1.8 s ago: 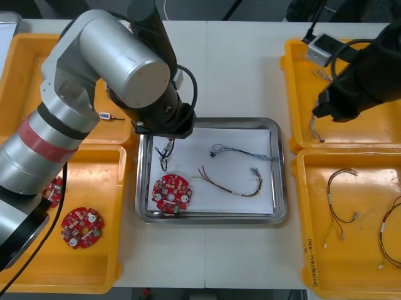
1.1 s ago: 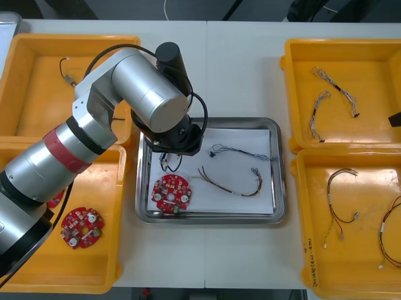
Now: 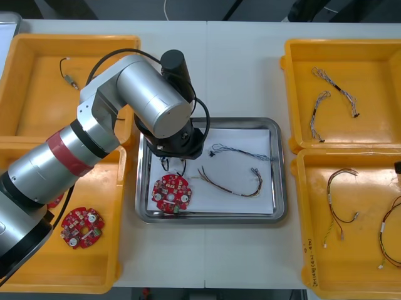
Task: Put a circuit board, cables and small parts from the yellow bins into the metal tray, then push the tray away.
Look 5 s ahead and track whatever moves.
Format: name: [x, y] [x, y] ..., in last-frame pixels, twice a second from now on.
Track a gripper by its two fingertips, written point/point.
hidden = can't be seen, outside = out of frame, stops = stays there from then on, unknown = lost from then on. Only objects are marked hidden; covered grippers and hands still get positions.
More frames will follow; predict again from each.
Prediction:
robot's left gripper: [195, 156]/[176, 153] [176, 141]/[154, 140] [133, 115]/[110, 116] [85, 112]/[61, 117] [51, 131]/[26, 137] [33, 144]/[8, 145] [31, 149]/[6, 150] stops
robot's right gripper: [396, 168]/outside [397, 178]/outside [399, 178]/outside [387, 177]/outside [334, 164]/[354, 156] [282, 172]/[297, 156] [256, 199]/[265, 178] [229, 213]/[234, 190] [221, 229]/[223, 205] [212, 230]/[215, 208] [214, 231]/[216, 209]

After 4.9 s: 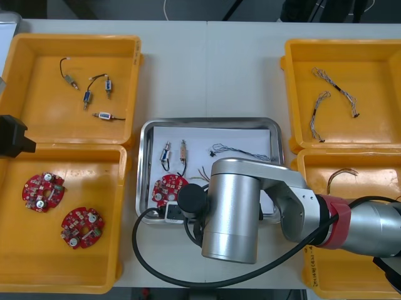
metal tray with white paper liner: [211, 171] [211, 171] [211, 171] [210, 169] [211, 157] [213, 139] [215, 120] [214, 103] [213, 91] [212, 82] [213, 76]
round red circuit board: [171, 194] [171, 194] [171, 194] [171, 190] [172, 178] [175, 160] [177, 142] [177, 125] [176, 111] [176, 103] [177, 96]
small solenoid with black wire: [183, 156] [183, 156] [183, 156] [183, 154] [185, 142] [186, 125] [187, 109] [187, 95] [186, 83] [186, 75] [187, 68]
small solenoid with black wire: [165, 155] [165, 155] [165, 155] [166, 153] [166, 141] [167, 125] [167, 108] [168, 94] [167, 81] [167, 73] [169, 66]
grey twisted cable: [239, 152] [239, 152] [239, 152] [240, 151] [240, 140] [241, 123] [242, 106] [241, 91] [239, 79] [238, 72] [239, 65]
red, black and yellow cable: [231, 184] [231, 184] [231, 184] [230, 182] [231, 170] [232, 151] [232, 133] [232, 117] [230, 104] [229, 95] [230, 89]
robot's right gripper: [213, 231]/[215, 209] [212, 233]/[213, 211] [213, 233]/[214, 212] [212, 225]/[213, 218] [209, 212]/[209, 205] [215, 187]/[214, 182] [218, 164]/[218, 159] [220, 143]/[220, 138] [217, 131]/[217, 126] [214, 122]/[214, 118] [216, 114]/[216, 109]

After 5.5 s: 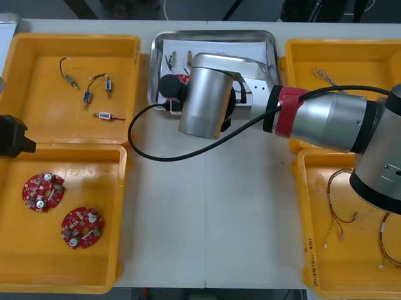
robot's right gripper: [217, 110]/[217, 105] [217, 119]/[218, 100] [216, 123]/[218, 101] [224, 108]/[233, 85] [281, 110]/[297, 91] [351, 120]/[373, 109] [393, 149]/outside [396, 169]/outside [395, 175]/outside [392, 178]/outside [392, 178]/outside

